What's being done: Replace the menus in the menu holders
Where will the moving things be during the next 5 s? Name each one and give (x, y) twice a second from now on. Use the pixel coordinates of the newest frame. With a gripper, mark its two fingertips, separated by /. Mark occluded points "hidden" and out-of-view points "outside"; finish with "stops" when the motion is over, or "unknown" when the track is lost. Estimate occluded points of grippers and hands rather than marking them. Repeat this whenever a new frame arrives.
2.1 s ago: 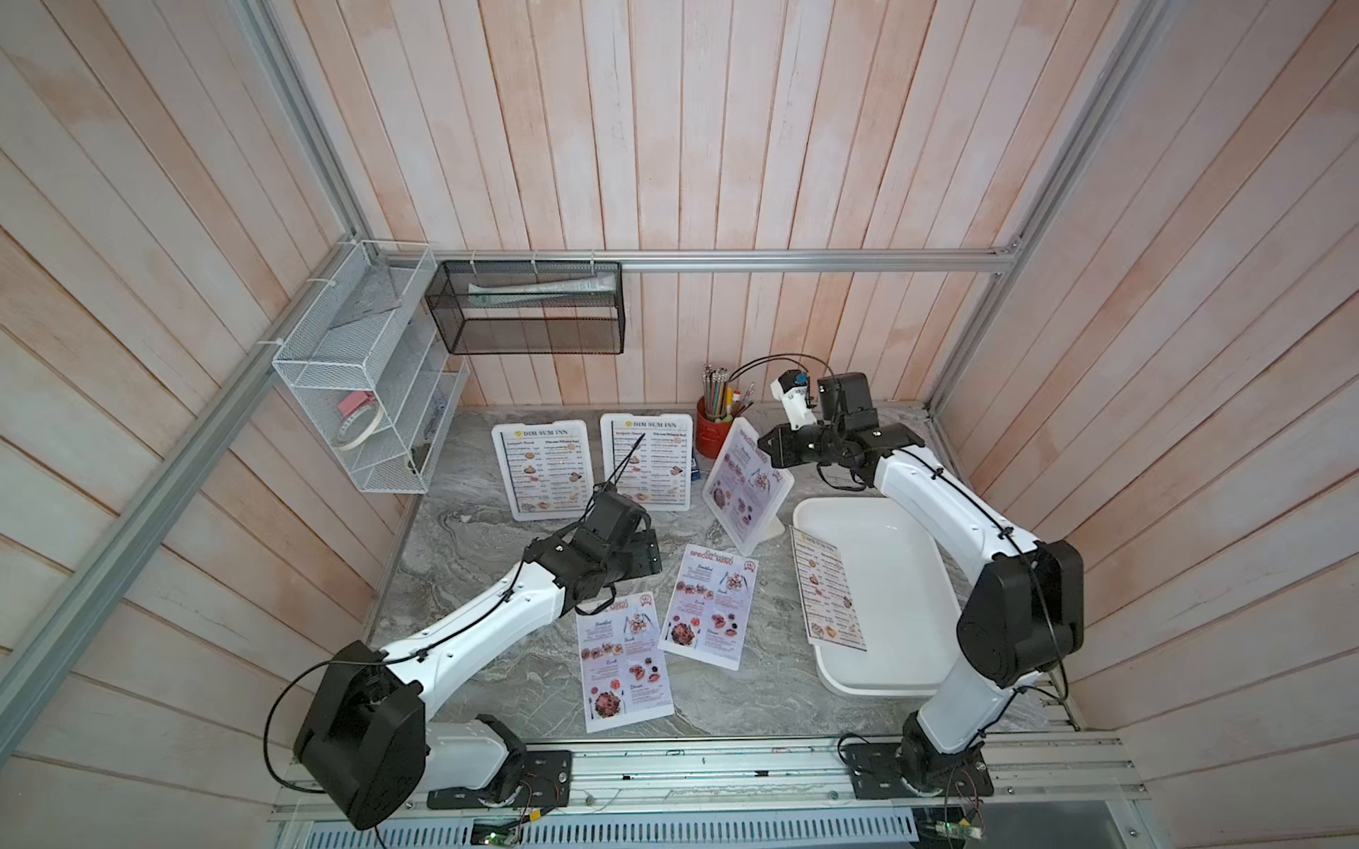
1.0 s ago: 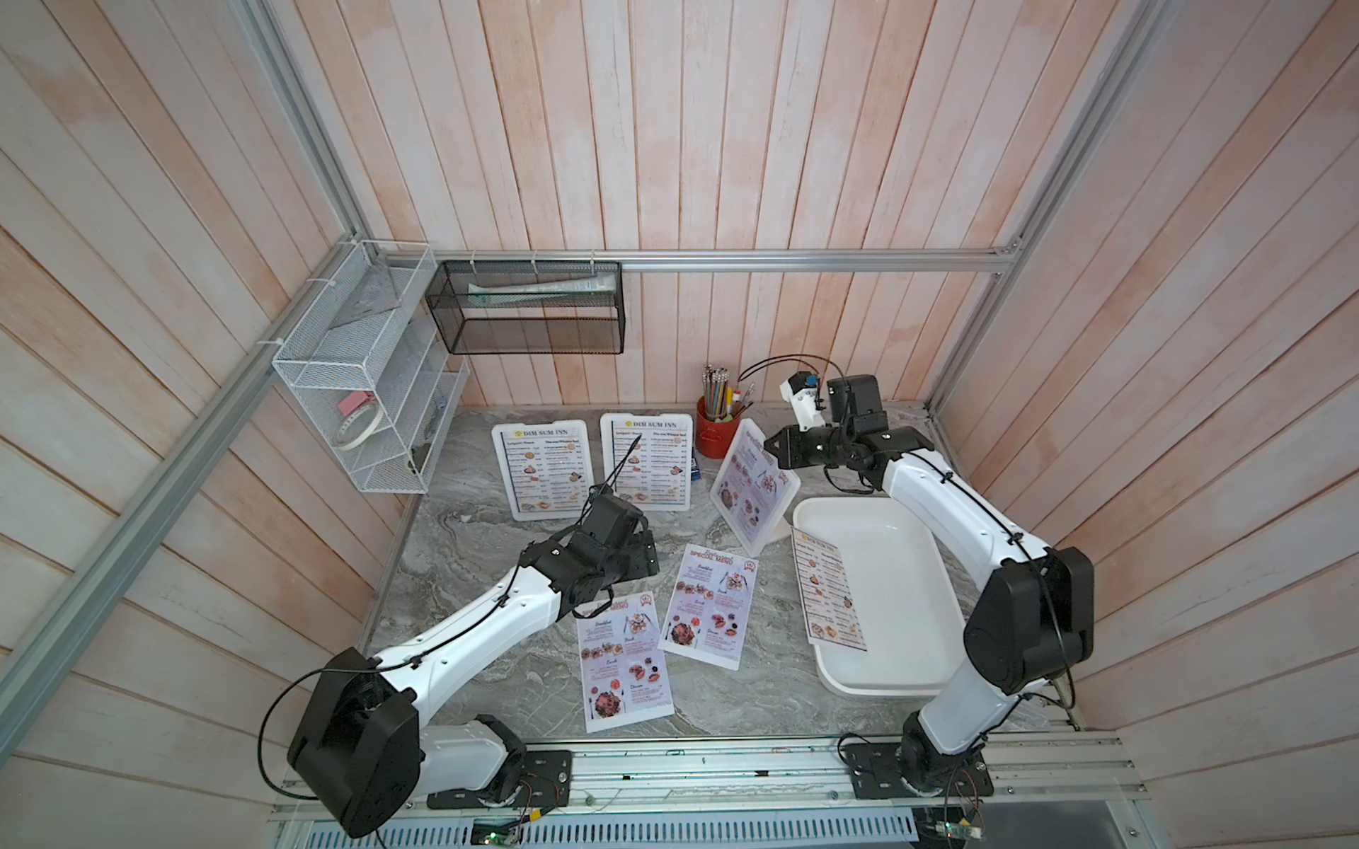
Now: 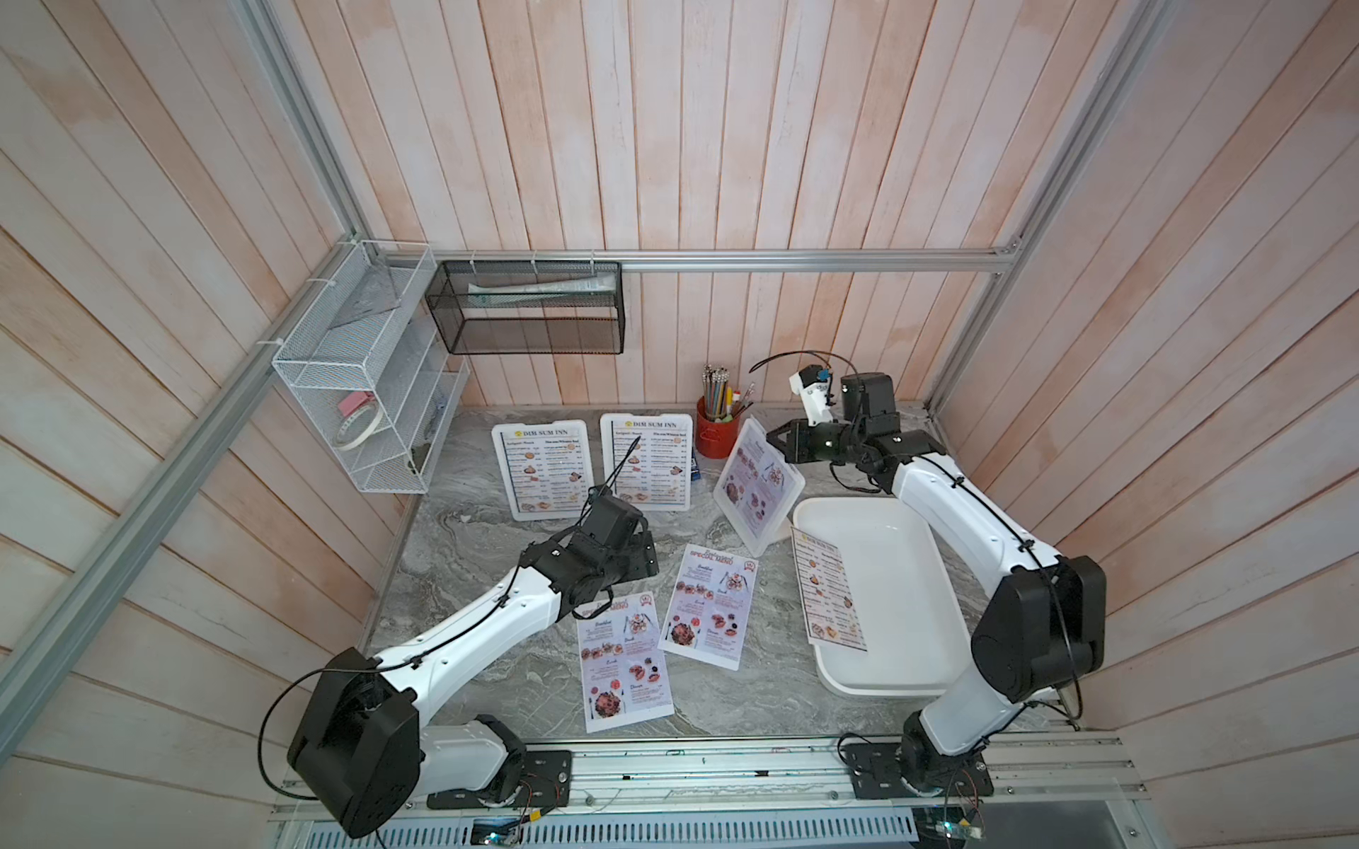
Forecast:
purple special menu sheet: (754, 484) (756, 480) (756, 480) (757, 476) (758, 470) (764, 426) (771, 374) (657, 478) (627, 563) (640, 583) (635, 596)
robot's left gripper: (611, 559)/(653, 551) (611, 560)/(653, 551) (612, 551)/(655, 543) (612, 549)/(654, 541) (610, 548)/(652, 540) (593, 534)/(639, 525) (563, 527)/(609, 514) (525, 529)/(572, 509) (522, 545)/(566, 523) (550, 549)/(594, 533) (631, 557)/(675, 552)
robot's right gripper: (767, 437)/(769, 437) (771, 433)/(777, 432) (775, 446)/(788, 445) (779, 446)/(779, 446) (780, 432)/(780, 432) (799, 378)/(799, 378) (769, 366)/(769, 366) (632, 500)/(632, 500) (637, 527)/(637, 527) (663, 541)/(669, 539) (698, 516)/(715, 511)

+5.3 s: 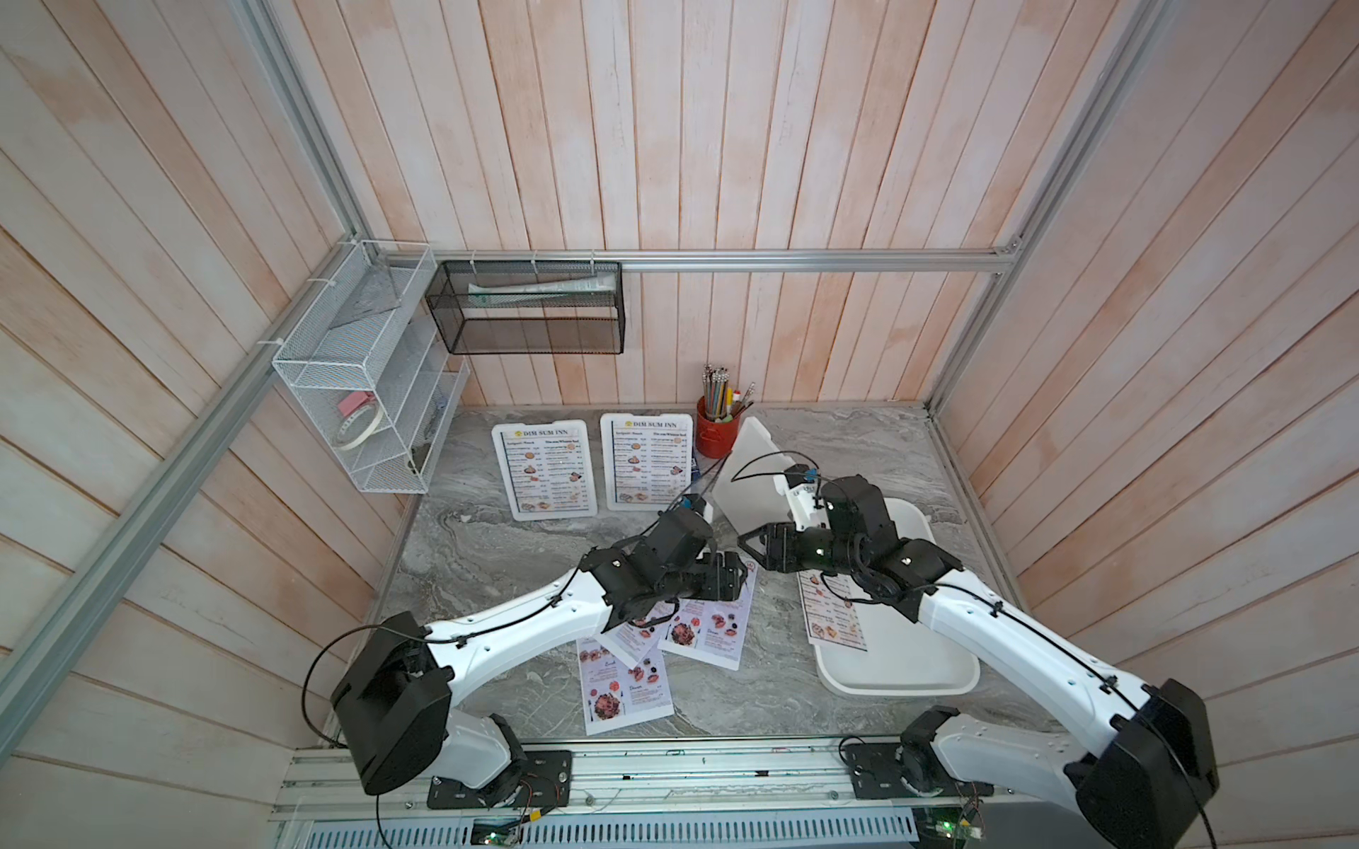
white dim sum menu sheet: (826, 590) (826, 590) (826, 590) (824, 592) (821, 594) (819, 593) (818, 590) (816, 588) (780, 537) (757, 507) (751, 513)
robot's left gripper: (702, 570)/(745, 572) (770, 585)/(807, 591) (784, 584)/(820, 589) (788, 582)/(818, 587) (791, 577)/(813, 580) (796, 577)/(809, 579) (802, 580)/(802, 581) (805, 575)/(805, 575) (775, 513)/(775, 513) (749, 503)/(749, 503) (742, 516)/(742, 516)
robot's right gripper: (740, 539)/(760, 538) (828, 556)/(850, 566) (850, 581)/(870, 599) (835, 576)/(853, 593) (829, 581)/(842, 597) (829, 581)/(841, 597) (829, 580)/(842, 597) (841, 549)/(857, 563) (839, 520)/(851, 523) (785, 541)/(789, 532) (777, 532)/(778, 520)

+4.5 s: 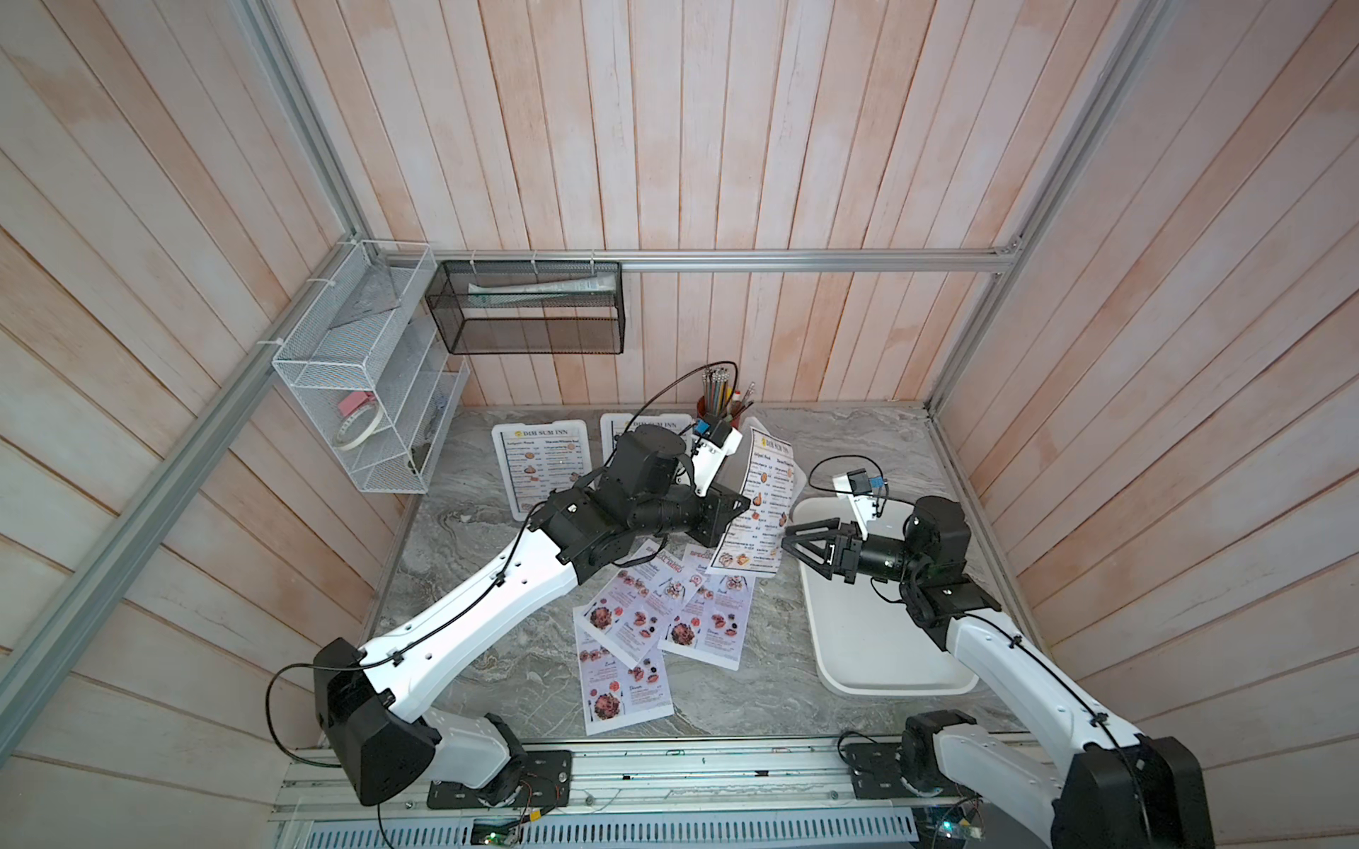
white dim sum menu sheet: (756, 505) (751, 514) (747, 501) (743, 501) (758, 484) (804, 411) (835, 401) (837, 401) (831, 406) stops
robot's left gripper: (749, 505)/(749, 505) (742, 516)/(742, 516) (726, 513)/(726, 513) (711, 499)/(711, 499) (713, 493)/(721, 496) (680, 483)/(711, 483) (685, 511)/(715, 512) (667, 523)/(698, 524) (658, 523)/(689, 523) stops
robot's right gripper: (784, 541)/(787, 532) (776, 531)/(777, 519) (769, 521)/(768, 509) (775, 512)/(774, 506) (777, 492)/(777, 492) (823, 415)/(823, 415) (845, 399)/(846, 399) (845, 401)/(845, 401) (840, 410)/(840, 410) stops

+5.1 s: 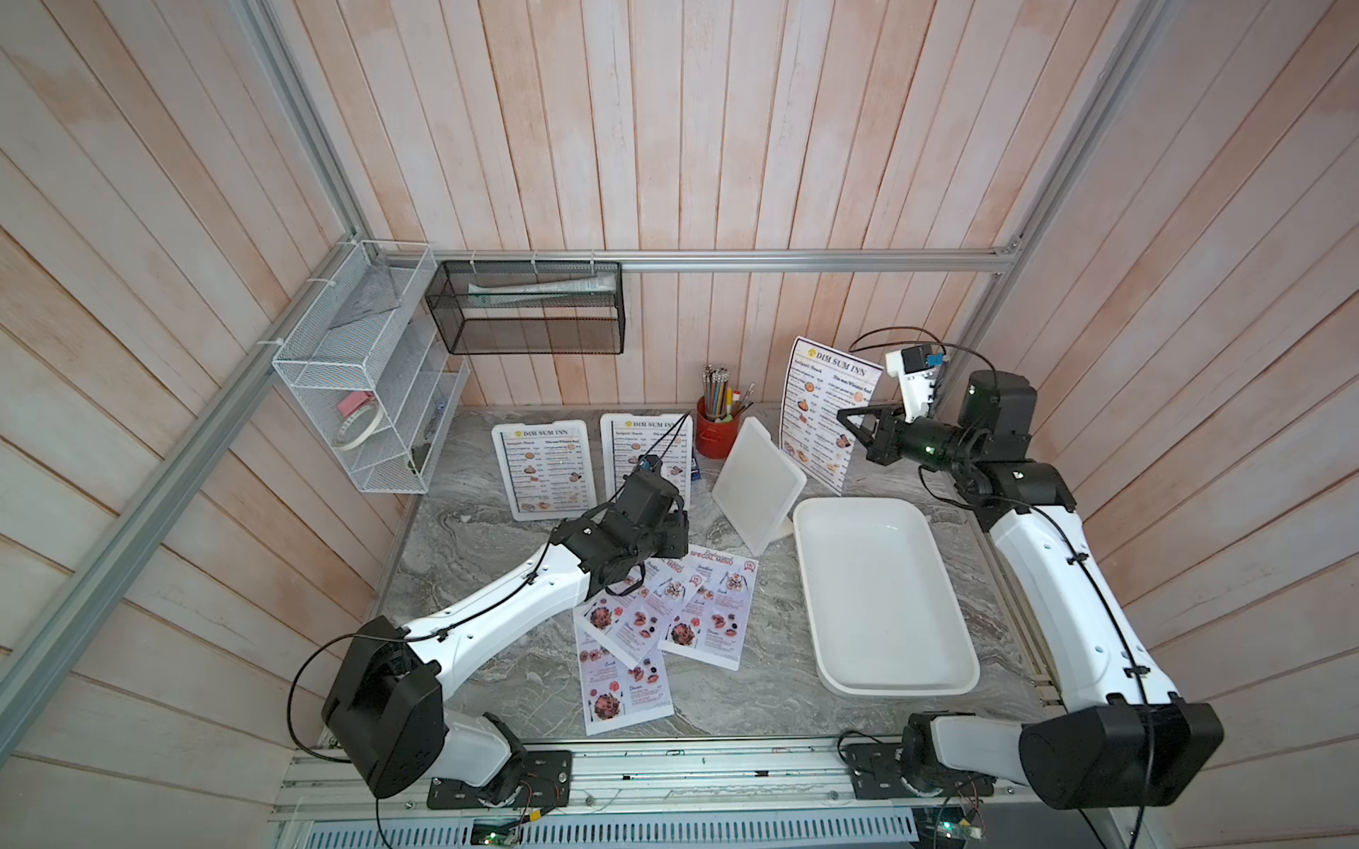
white dim sum menu sheet: (826, 414) (820, 418) (824, 427) (830, 418) (830, 431) (836, 428) (838, 423) (822, 426) (808, 418) (795, 412) (790, 413)
robot's right gripper: (839, 414)/(839, 414) (835, 418)/(835, 418) (842, 415)/(842, 415) (851, 409)/(851, 409) (851, 412)/(851, 412) (866, 407)/(866, 407) (862, 409)/(862, 409) (841, 416)/(841, 416) (822, 408)/(822, 408) (805, 406)/(805, 405) (806, 403)/(806, 403)

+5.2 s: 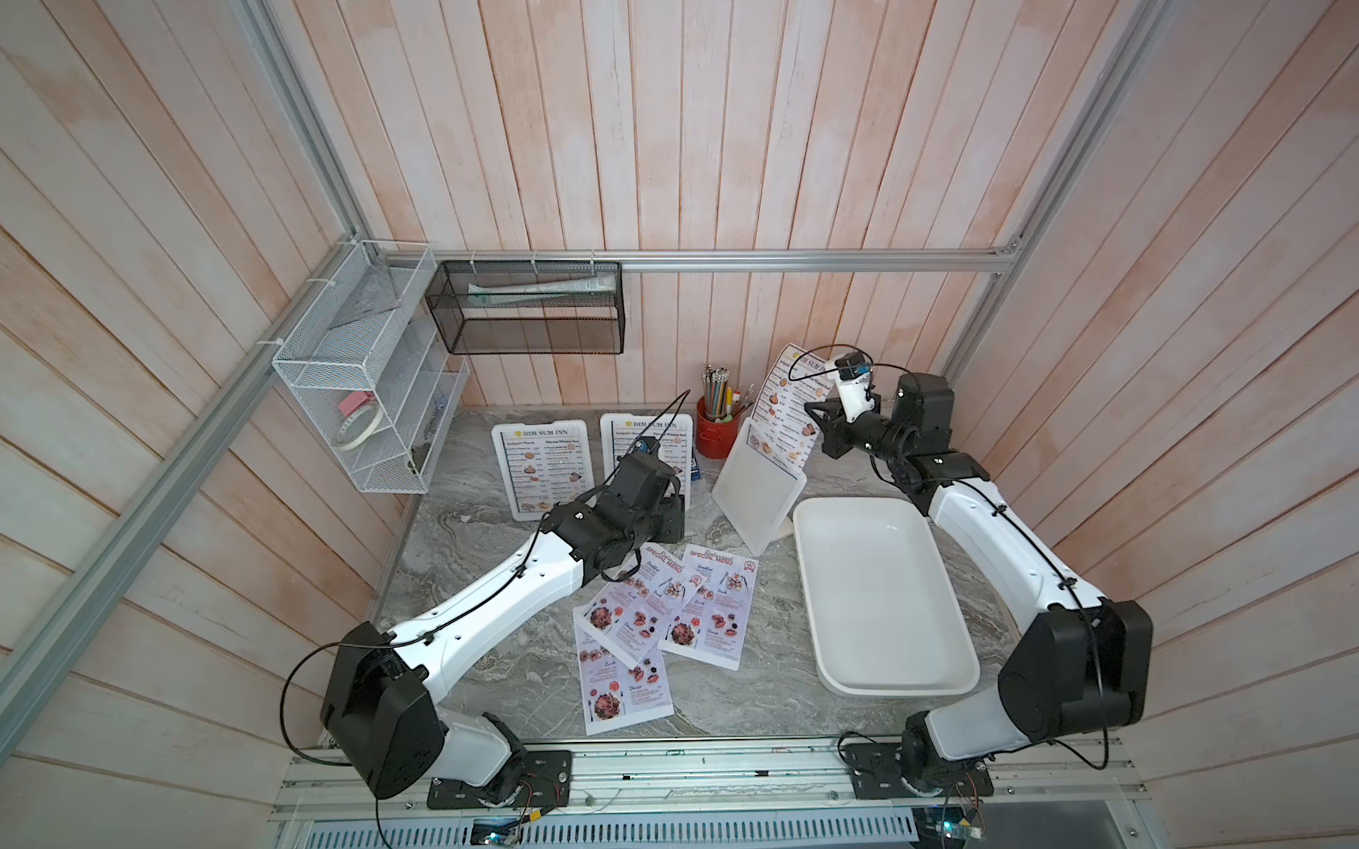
white dim sum menu sheet: (790, 414) (788, 413) (785, 427) (779, 443) (773, 447) (768, 460) (768, 465) (764, 471) (758, 480) stops
robot's left gripper: (651, 507)/(683, 509) (649, 505)/(681, 507) (642, 500)/(674, 501) (631, 496)/(665, 496) (627, 501)/(660, 501) (626, 503)/(659, 503) stops
robot's right gripper: (806, 406)/(806, 406) (807, 416)/(809, 415) (798, 432)/(803, 429) (802, 435)/(815, 429) (805, 428)/(808, 427) (791, 458)/(797, 457) (807, 419)/(818, 418) (801, 402)/(807, 402) (778, 421)/(782, 422) stops

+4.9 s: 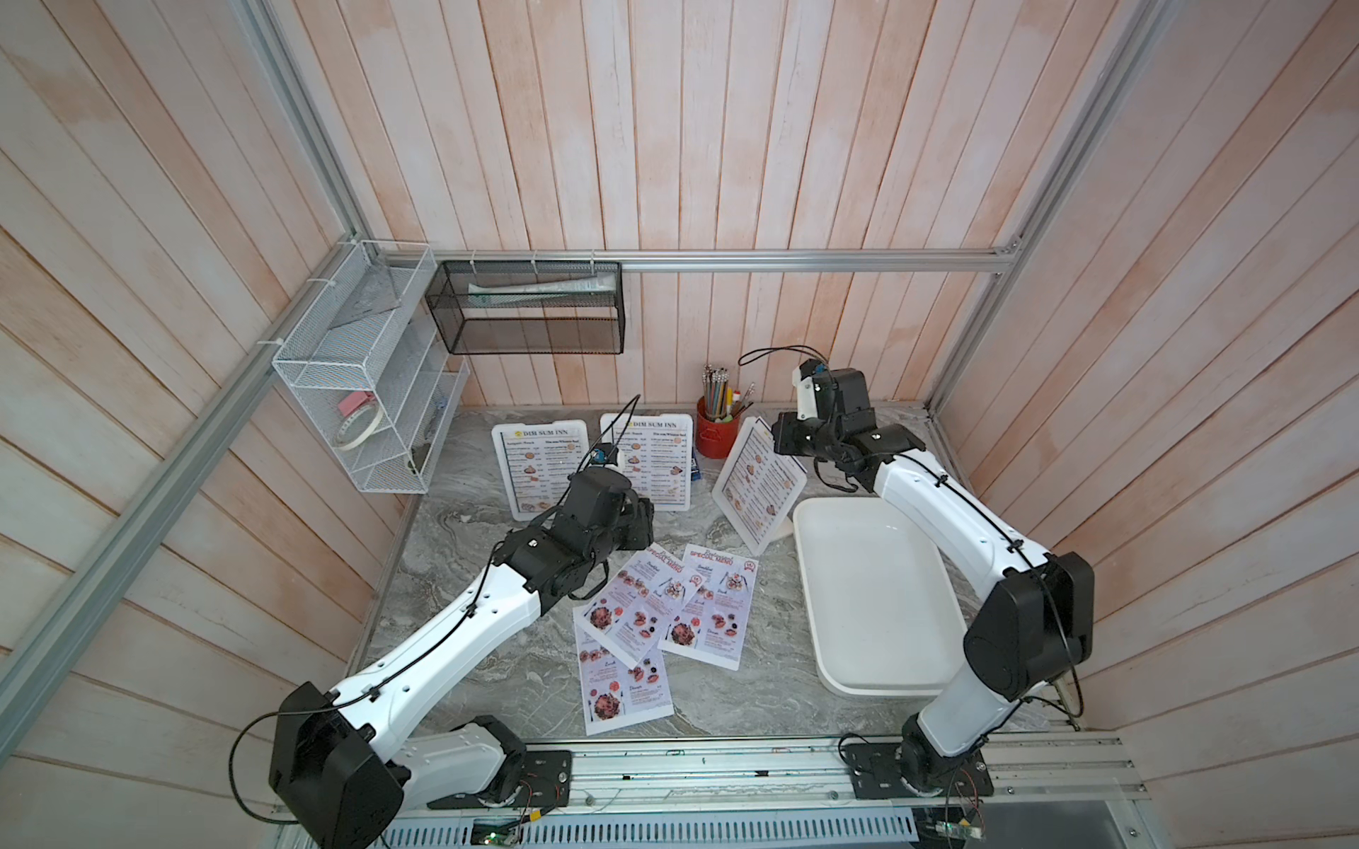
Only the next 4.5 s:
clear acrylic menu holder: (758, 486) (758, 486) (758, 486) (758, 486) (758, 486) (757, 485) (761, 478) (771, 466) stops
white dim sum menu sheet: (756, 484) (756, 484) (756, 484) (756, 484) (756, 484) (756, 484) (761, 478) (771, 466) stops
robot's left gripper: (619, 509)/(652, 509) (617, 508)/(650, 507) (615, 509)/(648, 508) (615, 509)/(648, 508) (613, 508)/(647, 507) (611, 510)/(645, 509) (611, 510)/(645, 509) (613, 510)/(647, 509) (613, 511)/(646, 510) (591, 508)/(625, 504)
robot's right gripper: (772, 428)/(777, 429) (768, 428)/(772, 428) (773, 424)/(775, 425) (766, 429)/(768, 429) (752, 447)/(758, 446) (748, 523)/(751, 522) (785, 489)/(787, 489) (794, 459)/(801, 459) (775, 453)/(786, 453) (770, 455)/(781, 455)

